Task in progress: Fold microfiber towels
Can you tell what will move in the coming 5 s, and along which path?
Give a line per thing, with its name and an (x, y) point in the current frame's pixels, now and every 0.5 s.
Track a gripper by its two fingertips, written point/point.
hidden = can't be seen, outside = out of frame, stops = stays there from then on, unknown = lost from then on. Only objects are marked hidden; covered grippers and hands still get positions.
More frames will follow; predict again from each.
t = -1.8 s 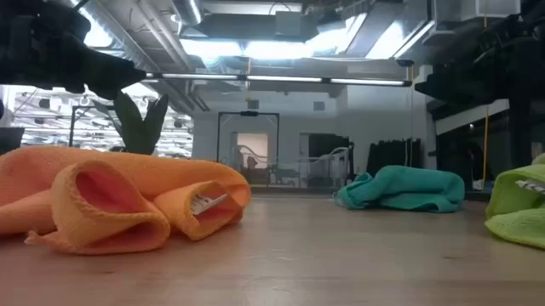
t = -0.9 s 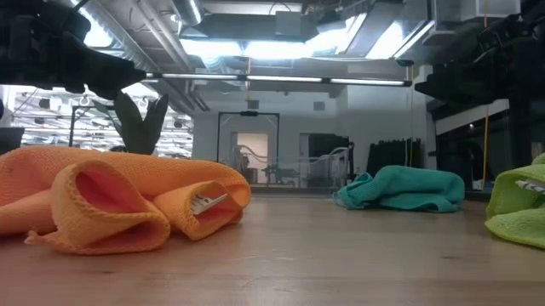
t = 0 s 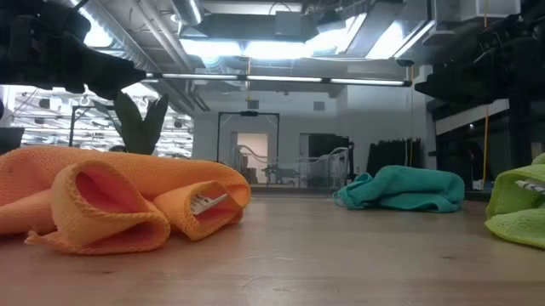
robot's left gripper: (143, 75)/(132, 67) (143, 75)/(132, 67) (143, 75)/(132, 67) (143, 75)/(132, 67) (143, 75)/(132, 67) (143, 75)/(132, 67) (144, 75)/(134, 69) (145, 75)/(134, 69) (149, 62)/(146, 49) (167, 12)/outside (190, 25)/outside
robot's right gripper: (424, 80)/(412, 87) (424, 80)/(412, 87) (424, 80)/(412, 87) (424, 80)/(412, 87) (424, 80)/(412, 87) (424, 80)/(412, 87) (427, 65)/(413, 80) (439, 21)/(415, 49) (380, 27)/(370, 51) (338, 71)/(337, 91) (320, 77)/(308, 103)

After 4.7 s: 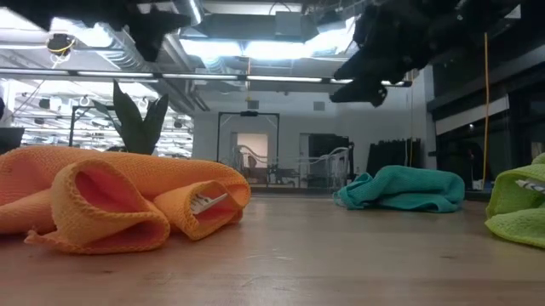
orange microfiber towel: (115, 199) (115, 199) (115, 199) (115, 199) (115, 199) (115, 199) (115, 199) (114, 196) (145, 177) (152, 186) (145, 207)
robot's left gripper: (191, 21)/outside (185, 23)/outside (172, 62)/(154, 38) (176, 103)/(162, 88) (183, 102)/(171, 88) (185, 99)/(173, 85) (185, 99)/(173, 84) (183, 100)/(175, 82) (184, 100)/(176, 82) (189, 105)/(186, 93) (187, 106)/(184, 96)
robot's right gripper: (330, 76)/(325, 98) (299, 87)/(287, 113) (239, 160)/(238, 172) (222, 186)/(231, 186) (222, 184)/(231, 187) (223, 184)/(230, 187) (213, 198)/(222, 200) (197, 169)/(197, 169) (214, 74)/(214, 74) (255, 79)/(255, 78) (304, 107)/(301, 102)

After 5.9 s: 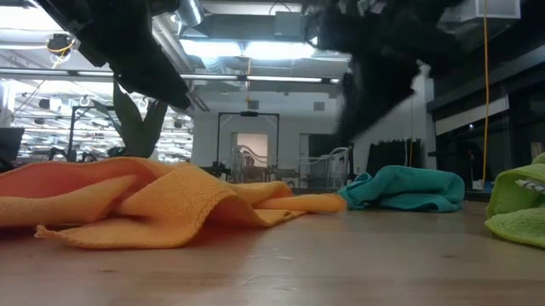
orange microfiber towel: (145, 207) (145, 207) (144, 205) (143, 204) (143, 204) (143, 204) (144, 201) (150, 183) (153, 170) (169, 163) (163, 181)
robot's left gripper: (188, 105)/(185, 94) (189, 104)/(186, 93) (187, 83)/(184, 68) (172, 83)/(167, 67) (171, 84)/(166, 69) (170, 85)/(165, 70) stops
robot's right gripper: (333, 142)/(326, 143) (245, 173)/(247, 180) (192, 173)/(201, 170) (203, 143)/(214, 141) (200, 188)/(209, 187) (189, 193)/(199, 190) (190, 185)/(192, 185) (185, 121)/(185, 121) (199, 97)/(199, 98) (234, 78)/(233, 79) (217, 133)/(217, 133)

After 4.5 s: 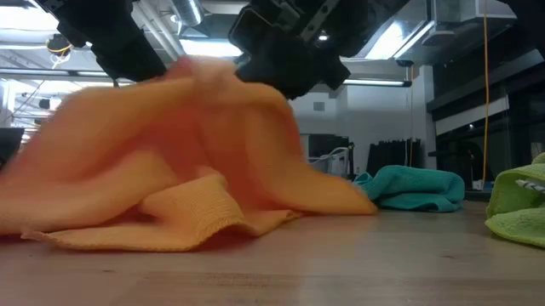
orange microfiber towel: (169, 163) (163, 181) (161, 201) (162, 210) stops
robot's left gripper: (168, 88)/(163, 74) (168, 88)/(163, 74) (169, 88)/(163, 74) (168, 91)/(164, 77) (184, 117)/(183, 111) (187, 135)/(182, 131) (173, 172)/(165, 178) (170, 171)/(159, 179) (184, 165)/(179, 172) (182, 168)/(179, 172) (182, 168)/(182, 168)
robot's right gripper: (234, 78)/(233, 79) (217, 133)/(217, 133) (200, 142)/(202, 145) (210, 117)/(217, 135) (386, 95)/(374, 105) (423, 104)/(410, 117) (424, 142)/(412, 153) (411, 134)/(398, 145) (407, 131)/(394, 143) (403, 128)/(391, 140) (402, 128)/(390, 140)

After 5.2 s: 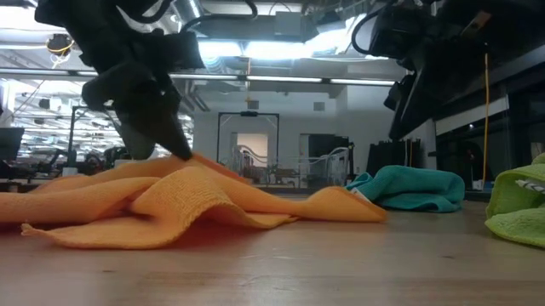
orange microfiber towel: (164, 205) (169, 200) (174, 197) (174, 197) (174, 197) (174, 197) (174, 197) (176, 195) (178, 198) (174, 208) (174, 208)
robot's left gripper: (190, 157)/(189, 157) (194, 146)/(194, 146) (206, 140)/(206, 140) (206, 140)/(206, 140) (207, 140)/(207, 140) (207, 140)/(207, 140) (207, 140)/(207, 139) (208, 139)/(208, 139) (221, 130)/(221, 129) (217, 137)/(218, 135) (215, 171)/(215, 171)
robot's right gripper: (402, 127)/(389, 139) (393, 126)/(380, 139) (379, 190)/(373, 199) (348, 206)/(352, 216) (345, 196)/(349, 205) (381, 192)/(367, 197) (373, 208)/(360, 209) (365, 229)/(359, 227) (361, 229)/(360, 228) stops

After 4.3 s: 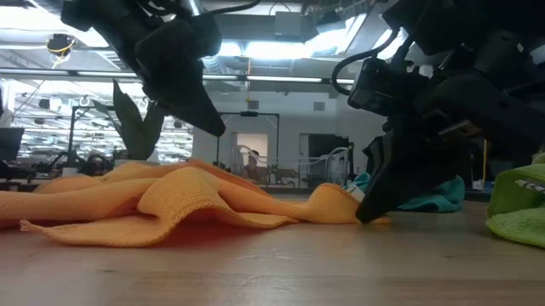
orange microfiber towel: (174, 207) (174, 208) (174, 208) (174, 208) (177, 206) (185, 186) (202, 146) (204, 108) (225, 67) (253, 96) (224, 186)
robot's left gripper: (221, 134)/(222, 132) (214, 157)/(214, 156) (213, 172)/(214, 174) (203, 179)/(203, 182) (219, 171)/(219, 171) (220, 112)/(220, 112) (215, 4)/(215, 4) outside outside outside (163, 73)/(163, 73)
robot's right gripper: (361, 229)/(360, 229) (359, 228)/(359, 228) (358, 227)/(358, 227) (358, 227)/(357, 227) (358, 227)/(357, 227) (345, 216)/(345, 216) (335, 75)/(335, 75) (379, 8)/(379, 8) outside outside (298, 110)/(298, 110)

